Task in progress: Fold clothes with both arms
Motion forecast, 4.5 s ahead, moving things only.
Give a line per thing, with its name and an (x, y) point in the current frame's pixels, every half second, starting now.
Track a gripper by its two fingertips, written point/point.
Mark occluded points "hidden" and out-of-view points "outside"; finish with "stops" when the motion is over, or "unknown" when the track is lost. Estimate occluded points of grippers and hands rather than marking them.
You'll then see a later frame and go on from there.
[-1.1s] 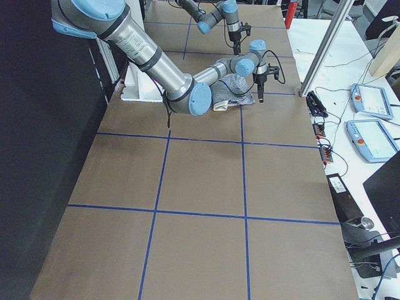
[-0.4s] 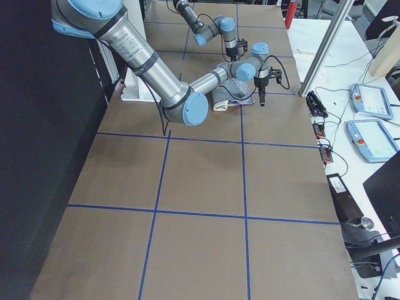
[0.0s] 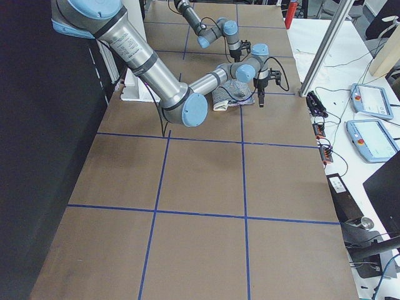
robot's left gripper: (238, 67)/(238, 75) (251, 55)/(250, 64) (255, 32)/(250, 40) (250, 5)/(244, 11) outside outside outside stops
robot's right gripper: (261, 97)/(262, 107) (260, 99)/(261, 110) (258, 111)/(262, 124) (247, 157)/(254, 174) (209, 208)/(211, 231) (200, 208)/(199, 231) (196, 192)/(194, 214) (194, 193)/(192, 215) (190, 198)/(187, 220) (190, 198)/(187, 220)

